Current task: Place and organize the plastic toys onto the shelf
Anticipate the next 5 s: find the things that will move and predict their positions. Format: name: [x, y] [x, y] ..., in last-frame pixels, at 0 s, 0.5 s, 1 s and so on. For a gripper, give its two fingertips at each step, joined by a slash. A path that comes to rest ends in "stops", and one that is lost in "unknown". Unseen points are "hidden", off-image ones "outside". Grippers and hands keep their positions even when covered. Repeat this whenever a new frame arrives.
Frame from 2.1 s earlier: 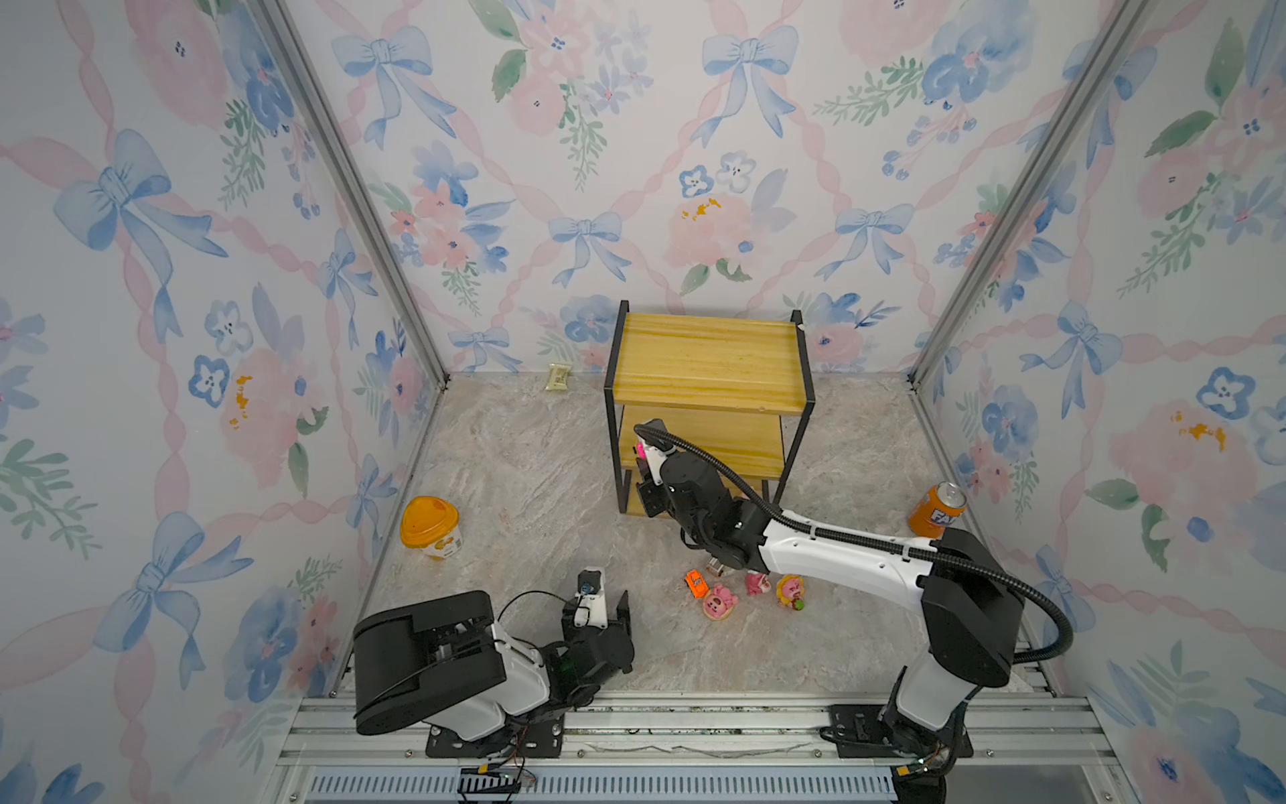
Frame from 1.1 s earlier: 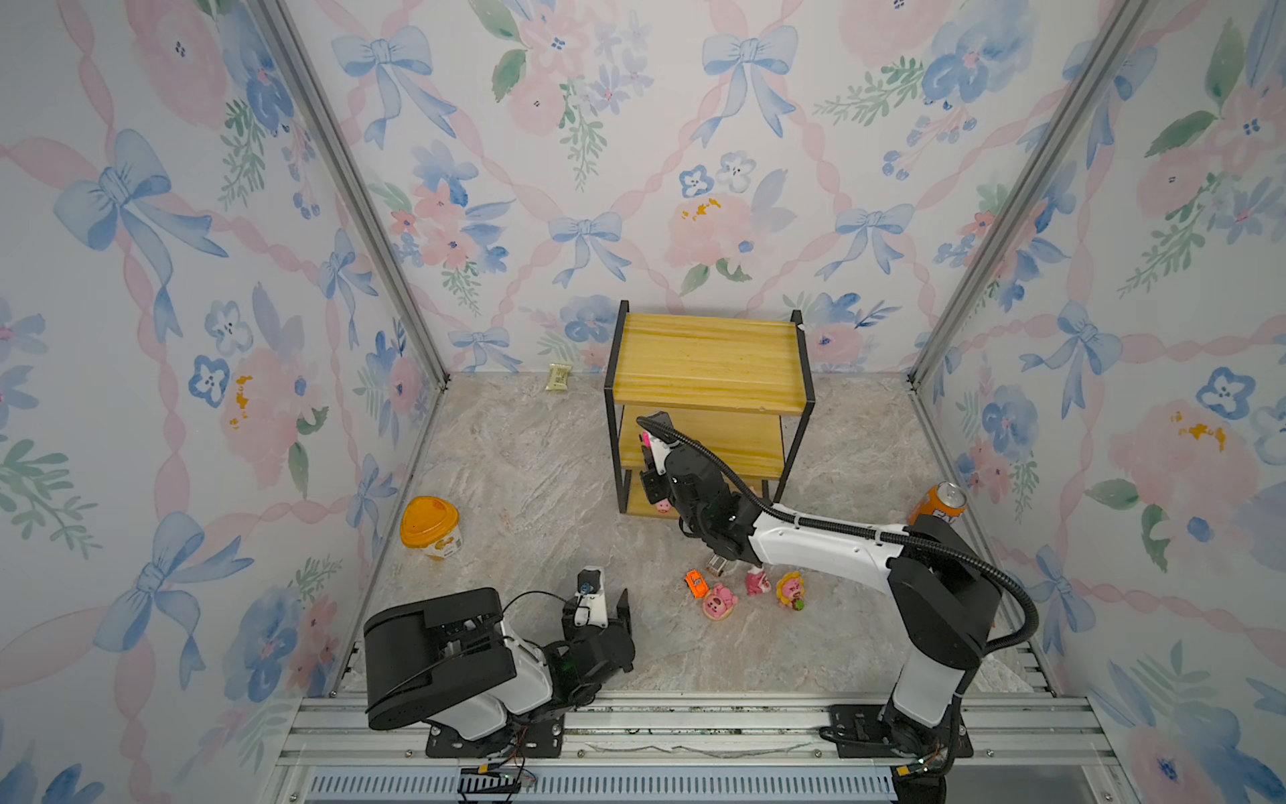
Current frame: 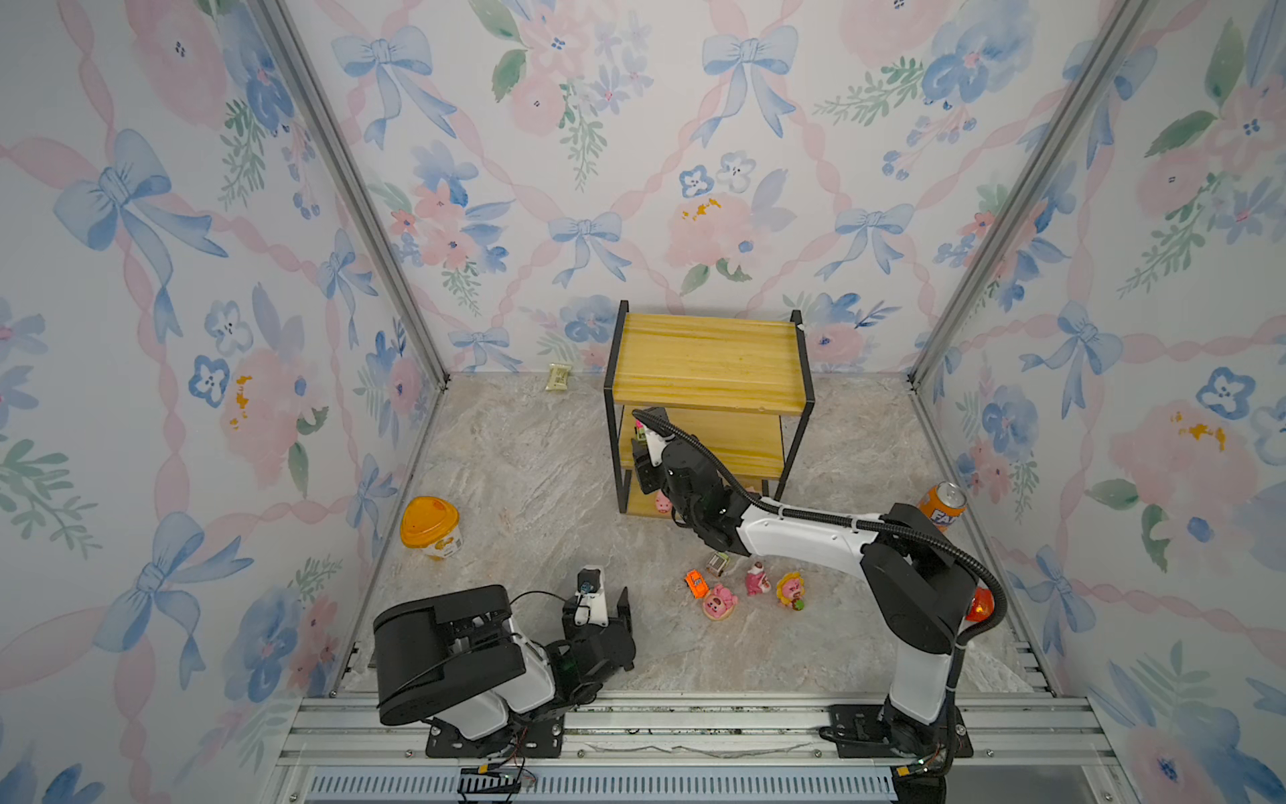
robot's left gripper: [591, 590]/[625, 592] [591, 589]/[625, 591] [593, 588]/[626, 591] [641, 582]/[673, 595] [676, 578]/[706, 596] [671, 581]/[701, 597] [655, 584]/[686, 598] stops
robot's right gripper: [633, 440]/[656, 431] [632, 447]/[670, 431] [649, 464]/[691, 442] [742, 504]/[788, 484] [787, 558]/[828, 548] [788, 571]/[829, 567] [785, 575]/[835, 574] [776, 581]/[817, 576] [770, 593]/[808, 587] stops

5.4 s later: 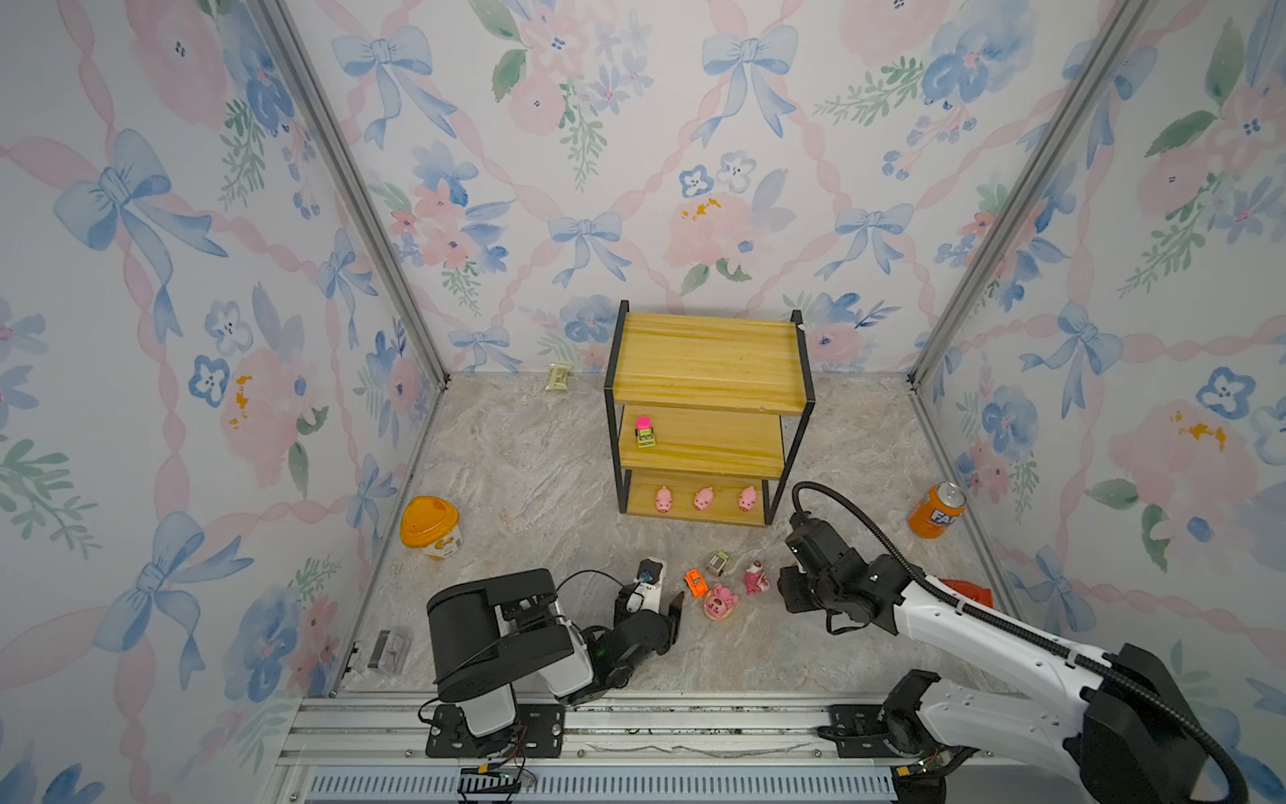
pink and yellow bear figure: hidden hidden [783, 520] [767, 464] [749, 409] [738, 370] [747, 349] [762, 338] hidden hidden hidden
robot's left gripper: [651, 584]/[682, 596] [651, 584]/[682, 595] [650, 584]/[681, 595] [648, 583]/[680, 594] [643, 573]/[675, 583] [635, 565]/[667, 574] [629, 560]/[661, 569] stops
robot's right gripper: [779, 586]/[801, 583] [774, 569]/[796, 563] [764, 535]/[785, 524] [741, 474]/[762, 458] [725, 416]/[747, 401] [712, 381]/[734, 367] [736, 335]/[760, 327] [742, 340]/[767, 336] [753, 338]/[778, 336] stops

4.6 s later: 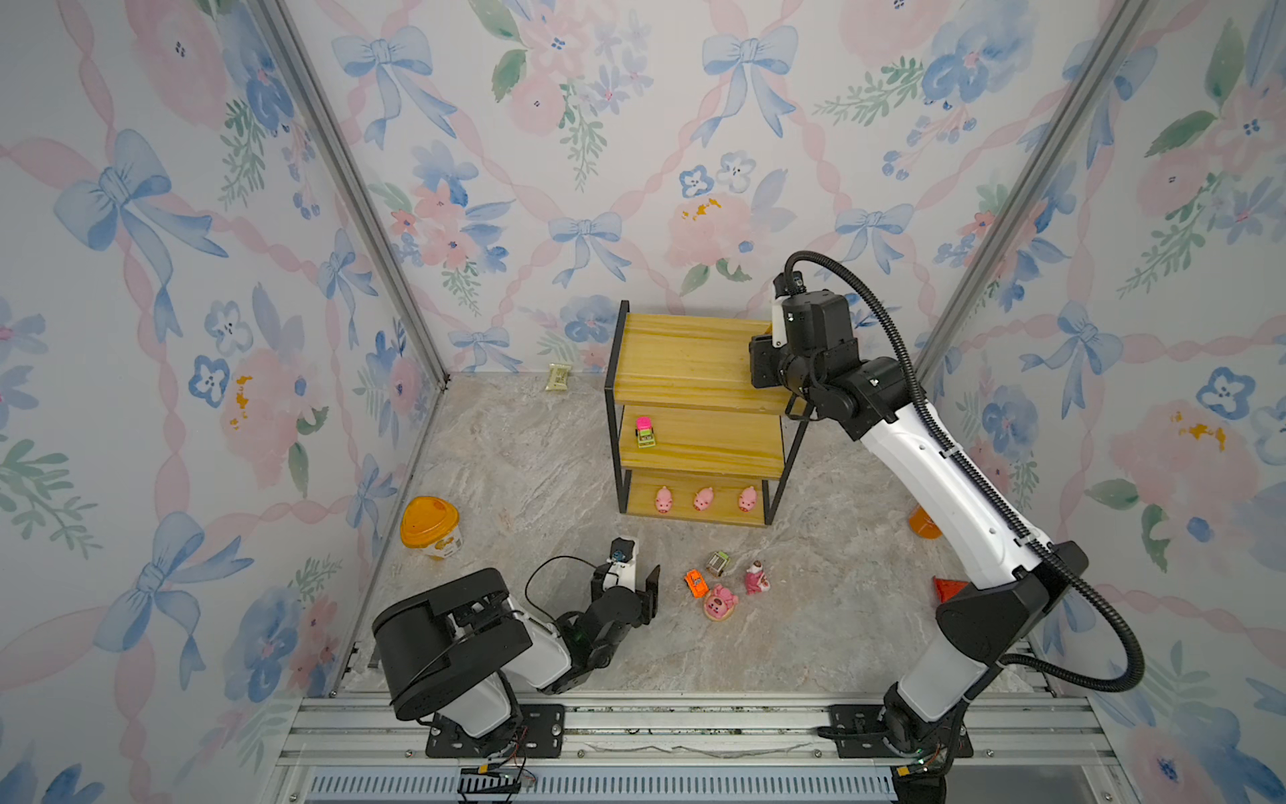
robot's right gripper: [753, 345]/[779, 342] [750, 345]/[786, 341] [754, 347]/[798, 342] [762, 350]/[810, 345] [790, 362]/[843, 357] [810, 449]/[862, 440] [769, 564]/[811, 550] [763, 600]/[803, 590] [741, 596]/[780, 585] [742, 582]/[773, 575] [740, 582]/[765, 575]

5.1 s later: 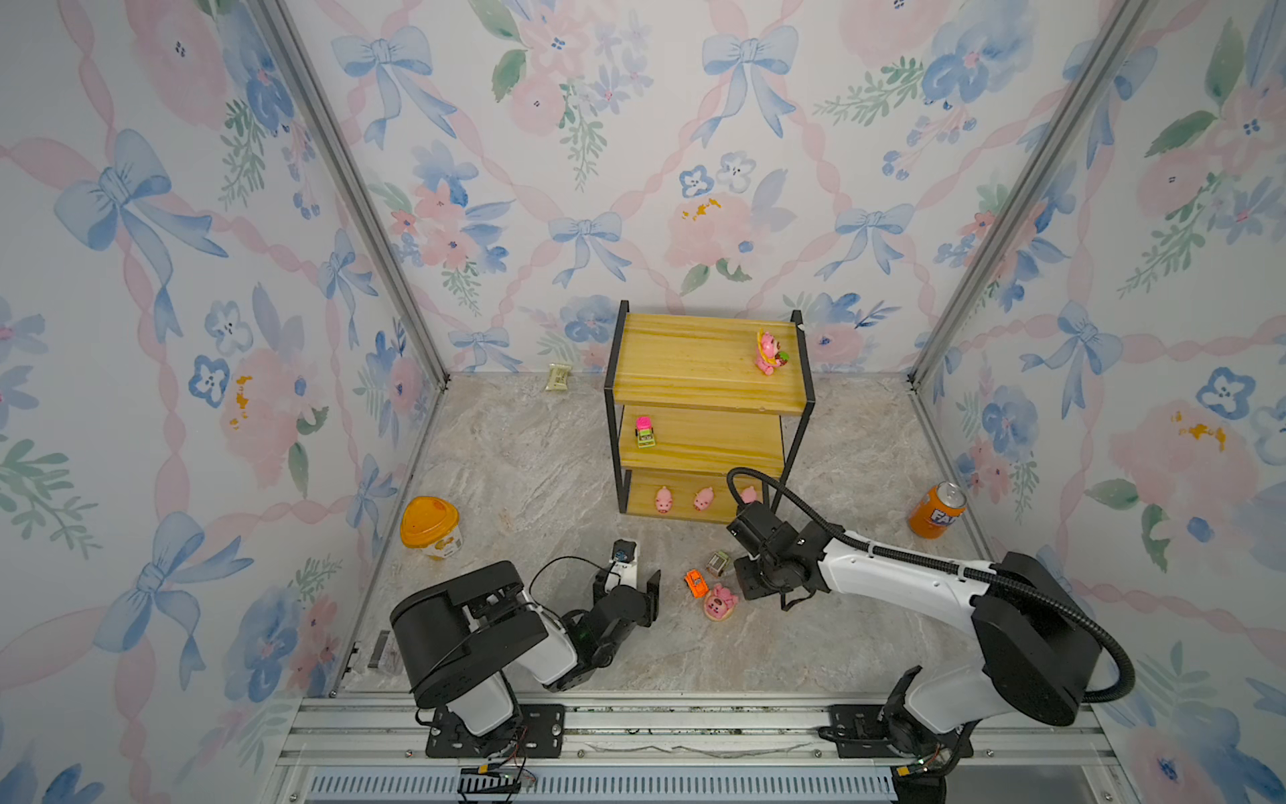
pink and white bear figure: hidden hidden hidden [748, 476] [729, 399] [713, 350] [702, 350] [691, 350] [665, 350] [654, 352] [649, 355]
robot's right gripper: [742, 581]/[763, 575] [746, 581]/[763, 576] [737, 550]/[754, 542] [739, 491]/[757, 480] [716, 390]/[735, 378] [703, 357]/[722, 348] [696, 360]/[714, 351] [681, 354]/[698, 345] [653, 356]/[669, 345] [643, 359]/[659, 348] [638, 360]/[653, 349]

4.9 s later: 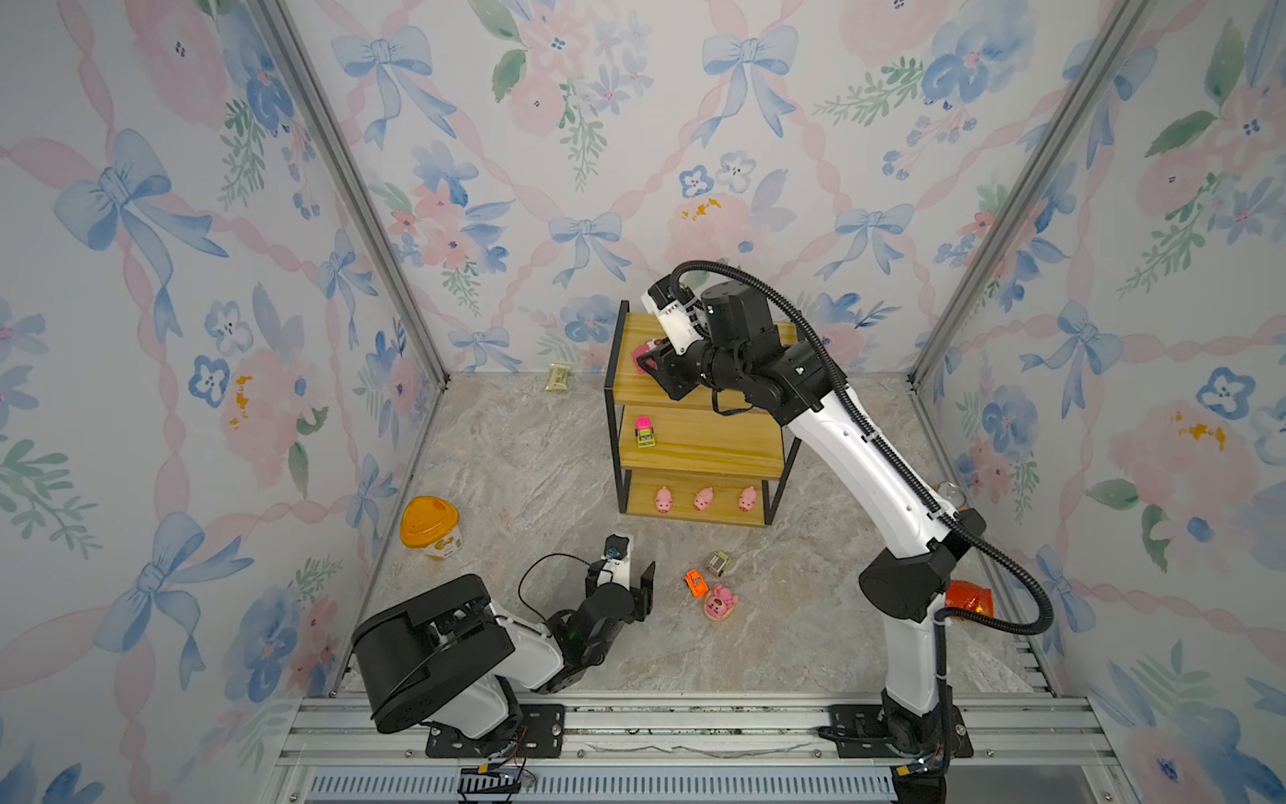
pink and white bear figure: [649, 354] [650, 358] [651, 362] [652, 362] [654, 362] [656, 361] [659, 358] [659, 348] [661, 346] [674, 350] [695, 357]
robot's right gripper: [638, 360]/[653, 349] [634, 363]/[656, 346] [632, 370]/[658, 350] [651, 377]/[680, 355] [654, 381]/[676, 364] [659, 377]/[675, 365] [664, 372]/[679, 361] [664, 362]/[679, 352] [663, 361]/[678, 351] [668, 359]/[682, 348] [684, 365]/[698, 353]

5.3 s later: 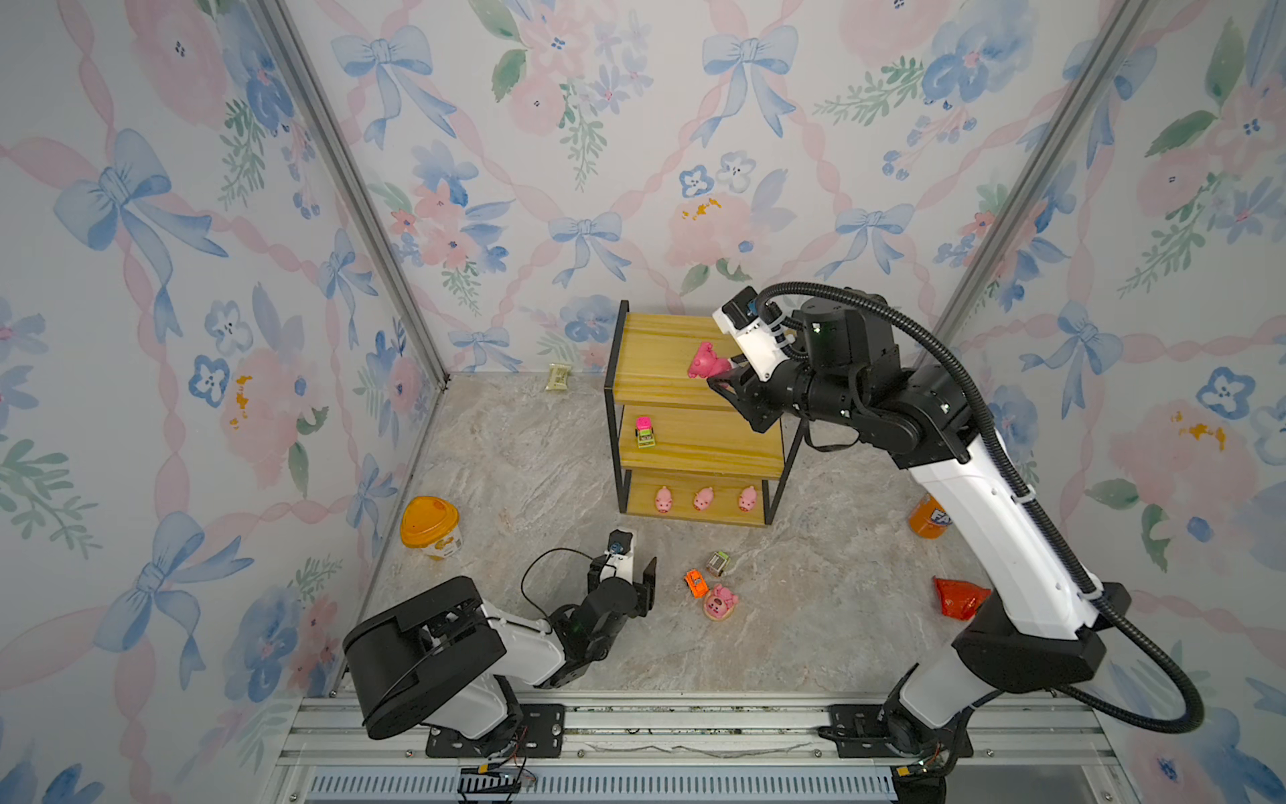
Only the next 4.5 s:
pink and white bear figure: [707, 362] [756, 502] [782, 573] hidden hidden [778, 636] [782, 639] hidden hidden hidden
robot's right gripper: [710, 381]/[725, 367] [763, 528]/[778, 516] [784, 589]/[801, 584] [770, 609]/[787, 603] [764, 617]/[785, 608] [757, 617]/[790, 602] [768, 647]/[799, 633] [770, 656]/[787, 647] [746, 639]/[762, 630] [725, 628]/[739, 618]

